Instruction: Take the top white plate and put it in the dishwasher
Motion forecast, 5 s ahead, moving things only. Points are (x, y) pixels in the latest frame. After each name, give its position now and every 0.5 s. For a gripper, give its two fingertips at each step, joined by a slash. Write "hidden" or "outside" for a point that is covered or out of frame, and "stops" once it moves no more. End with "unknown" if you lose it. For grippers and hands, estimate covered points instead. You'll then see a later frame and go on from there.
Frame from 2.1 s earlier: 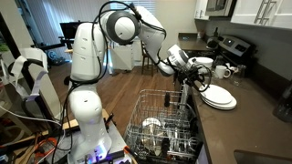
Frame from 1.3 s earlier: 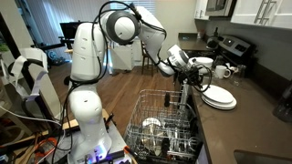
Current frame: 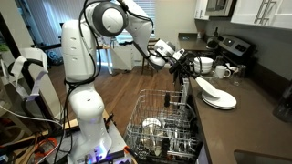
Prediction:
white plate: (208, 87) (210, 90) (212, 93) (211, 93) (212, 94) stops
gripper: (196, 78)/(196, 78) (198, 81)/(197, 81) (198, 86)/(198, 87) (195, 88)/(194, 89) (196, 90)/(195, 91) (196, 89)/(190, 91) (197, 84)/(186, 87) (200, 82)/(190, 86) (199, 87)/(195, 88) stops

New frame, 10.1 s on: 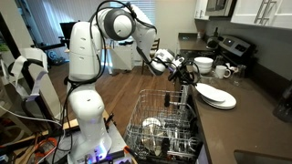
white plate: (210, 92) (210, 92) (207, 90) (206, 91) (203, 90) (199, 88) (193, 88) (186, 88) (179, 89) (176, 94) (176, 94)
gripper: (197, 86)/(196, 86) (196, 85)/(196, 86) (194, 83)/(194, 84) (193, 84)/(193, 85) (190, 82)/(189, 83) (186, 81)/(186, 82) (182, 83)/(182, 84) (174, 83)/(174, 84) (168, 84)/(167, 84) (166, 87)/(166, 87) (166, 87)/(166, 87)

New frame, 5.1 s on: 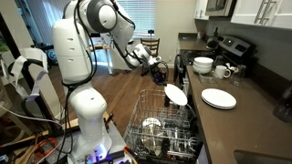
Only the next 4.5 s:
white plate: (176, 94) (171, 92) (166, 92) (163, 94) (159, 96) (154, 97) (150, 99) (150, 102) (151, 104) (151, 105)
gripper: (166, 86)/(166, 86) (164, 82)/(164, 82) (161, 85)/(160, 85) (158, 87)/(157, 87) (157, 88)/(157, 88) (152, 89)/(152, 89) (148, 90)/(147, 90) (147, 92)/(147, 92) stops

